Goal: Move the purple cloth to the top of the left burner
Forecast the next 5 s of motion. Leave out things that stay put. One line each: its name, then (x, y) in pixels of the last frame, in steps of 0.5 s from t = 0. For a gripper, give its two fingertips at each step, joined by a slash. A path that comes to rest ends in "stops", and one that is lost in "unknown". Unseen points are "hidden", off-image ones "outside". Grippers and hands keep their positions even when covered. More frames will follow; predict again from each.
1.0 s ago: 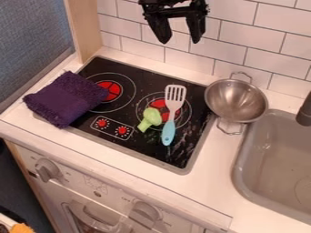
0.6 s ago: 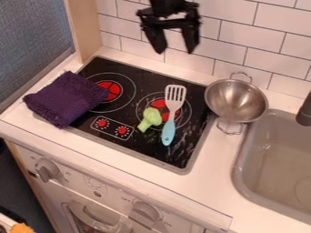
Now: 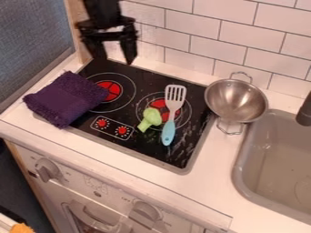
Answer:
purple cloth: (66, 99) (66, 99) (66, 99) (66, 99) (69, 97) (80, 90) (108, 76) (122, 69) (128, 70) (134, 71) (138, 72)
black robot gripper: (102, 62)/(129, 64) (64, 76)/(92, 76) (46, 88)/(76, 90) (46, 95)/(76, 99) (52, 95)/(80, 99) (64, 87)/(92, 90) (93, 74)/(118, 79) (107, 66)/(131, 70) (110, 64)/(135, 65) (113, 61)/(138, 60) (115, 59)/(140, 57)

